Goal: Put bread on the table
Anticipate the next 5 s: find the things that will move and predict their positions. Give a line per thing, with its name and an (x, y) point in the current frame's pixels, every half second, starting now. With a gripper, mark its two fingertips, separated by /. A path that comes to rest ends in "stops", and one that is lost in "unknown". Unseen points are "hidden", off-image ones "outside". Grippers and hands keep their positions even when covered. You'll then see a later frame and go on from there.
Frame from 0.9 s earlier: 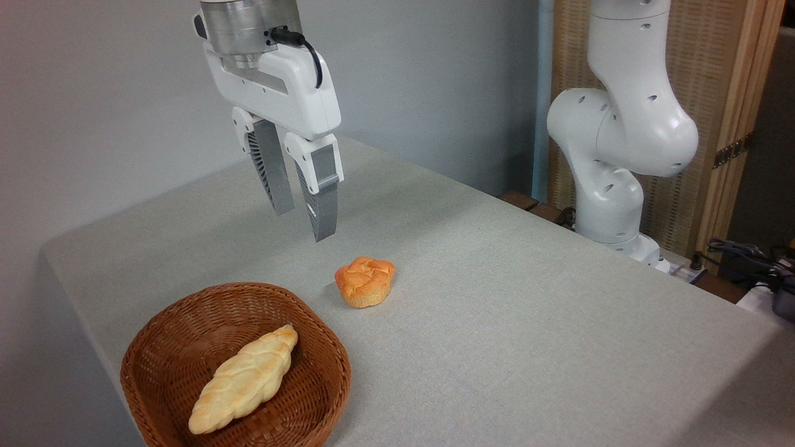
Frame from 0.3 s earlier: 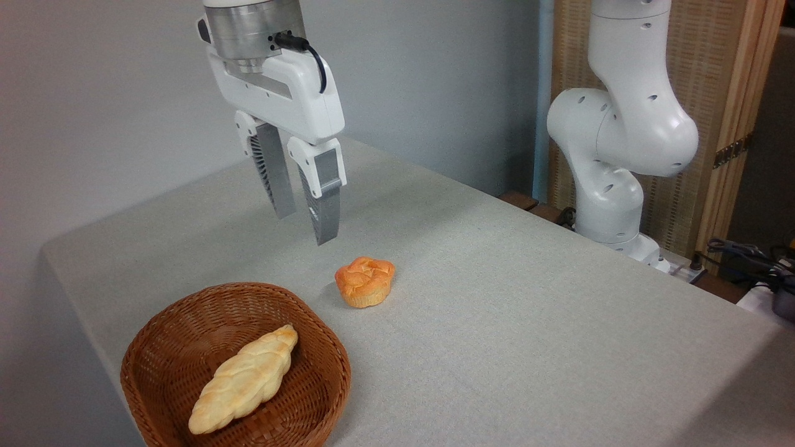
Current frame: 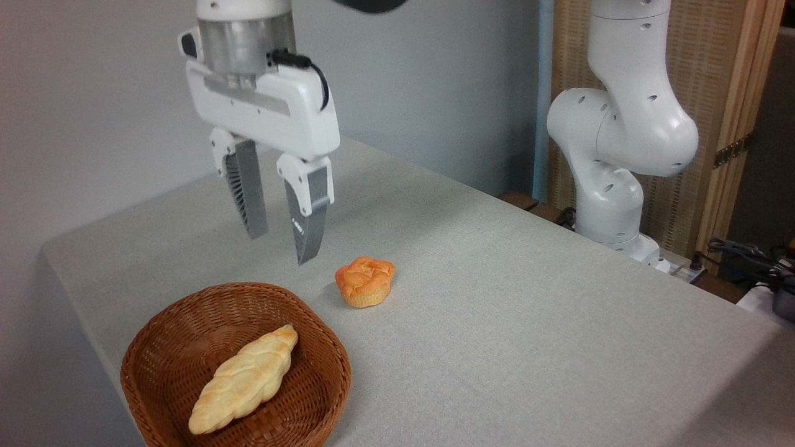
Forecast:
long braided bread loaf: (245, 380) (245, 380) (244, 382) (244, 382) (241, 381) (253, 314) (356, 228) (364, 227) (408, 292) (560, 383) (590, 407)
robot gripper: (258, 236)/(307, 261) (239, 329)/(286, 356) (239, 351)/(281, 379) (241, 351)/(280, 379) (245, 355)/(270, 371) (262, 286)/(283, 298) (365, 209)/(380, 217) (375, 211)/(390, 222) (371, 202)/(395, 228) (362, 197)/(392, 227) (314, 191)/(355, 219)

